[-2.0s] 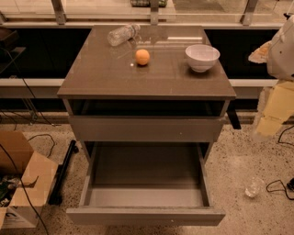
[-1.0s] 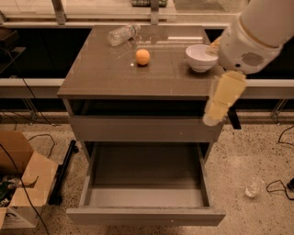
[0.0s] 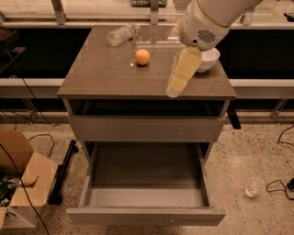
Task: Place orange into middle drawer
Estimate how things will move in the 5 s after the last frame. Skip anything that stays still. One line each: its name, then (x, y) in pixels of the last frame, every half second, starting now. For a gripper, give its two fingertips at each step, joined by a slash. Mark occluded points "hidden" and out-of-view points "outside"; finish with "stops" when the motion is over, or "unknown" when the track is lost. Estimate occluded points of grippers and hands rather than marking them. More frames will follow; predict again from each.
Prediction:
robot gripper with yellow fingers: (172, 95)/(172, 81) (166, 90)/(166, 76) (159, 78)/(160, 64) (155, 70)/(157, 54) (152, 68)/(155, 49) (144, 67)/(149, 47) (139, 66)/(143, 47) (135, 66)/(140, 47) (132, 67)/(137, 48) (130, 65)/(135, 48) (134, 61)/(137, 49)

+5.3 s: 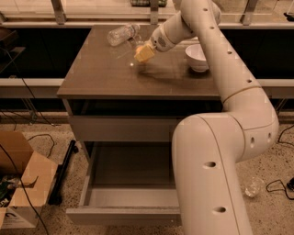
orange: (143, 54) (145, 38) (150, 19) (154, 15) (149, 26) (144, 60) (143, 94) (144, 126) (144, 137) (142, 148) (144, 157)
robot gripper with yellow fingers: (136, 58)/(139, 50) (138, 44)/(141, 35) (142, 29)/(145, 19) (145, 27)/(147, 15) (140, 37)/(142, 26) (134, 71)/(137, 60) (133, 103)/(136, 92) (134, 134)/(137, 124) (134, 144)/(137, 134) (132, 154)/(135, 145) (135, 162)/(137, 154)

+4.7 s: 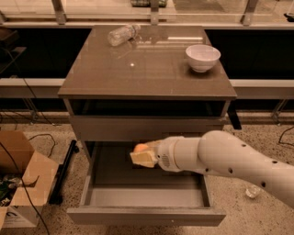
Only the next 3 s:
orange: (142, 151) (145, 160) (148, 169) (153, 177) (161, 183) (167, 188) (170, 189)
robot gripper with yellow fingers: (132, 157)/(135, 148) (136, 165)/(139, 157) (140, 173)/(143, 167) (146, 181)/(148, 175) (154, 187)/(156, 181) (160, 191)/(162, 185) (163, 193)/(165, 186)

